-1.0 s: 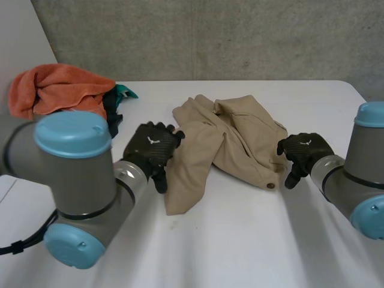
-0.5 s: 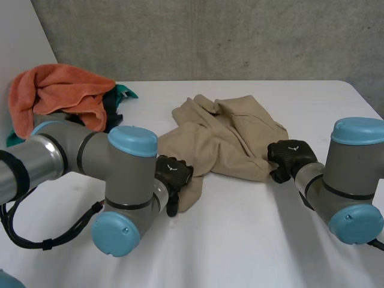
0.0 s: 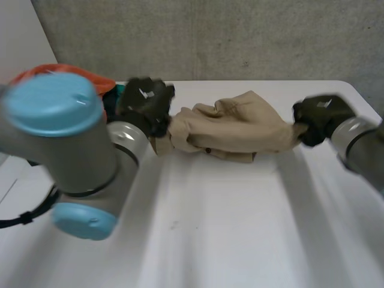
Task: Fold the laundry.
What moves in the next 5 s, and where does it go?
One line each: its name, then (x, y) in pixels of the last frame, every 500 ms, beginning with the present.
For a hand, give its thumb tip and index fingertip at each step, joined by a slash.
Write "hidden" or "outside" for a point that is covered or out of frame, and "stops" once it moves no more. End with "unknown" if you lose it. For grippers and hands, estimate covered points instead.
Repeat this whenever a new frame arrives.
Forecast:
khaki shorts: (228, 128) (231, 151) (221, 141) (211, 131) (205, 145) (207, 63) (221, 124) (250, 148) (249, 92) (251, 104) (247, 113)
left black-gloved robot hand: (161, 133)/(168, 118) (150, 146)/(157, 130) (148, 113)/(155, 98) (146, 81)/(153, 66) (137, 109)/(145, 94) outside (132, 114)/(144, 100) (144, 228)/(163, 208) outside (159, 119)/(165, 68) (173, 161)/(175, 124)
right black-gloved robot hand: (303, 139)/(297, 123) (279, 91)/(282, 73) (272, 99)/(270, 85) (264, 107)/(257, 96) (227, 172)/(214, 140) outside (315, 131)/(302, 116) (338, 160)/(319, 145) (315, 57)/(306, 41) (281, 77)/(273, 60) (270, 86)/(262, 69)

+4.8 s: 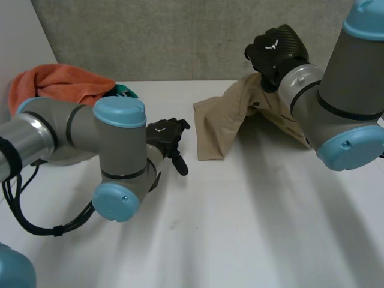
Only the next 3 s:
khaki shorts: (252, 112) (239, 115) (223, 92) (203, 52) (196, 80) (220, 159) (240, 185)
left black-gloved robot hand: (184, 173)/(188, 127) (156, 142)/(155, 120) outside outside outside (142, 187)/(156, 169) (149, 233)/(169, 209)
right black-gloved robot hand: (266, 89)/(258, 72) (275, 82)/(267, 65) outside outside outside (306, 181)/(290, 167) (329, 215)/(308, 202)

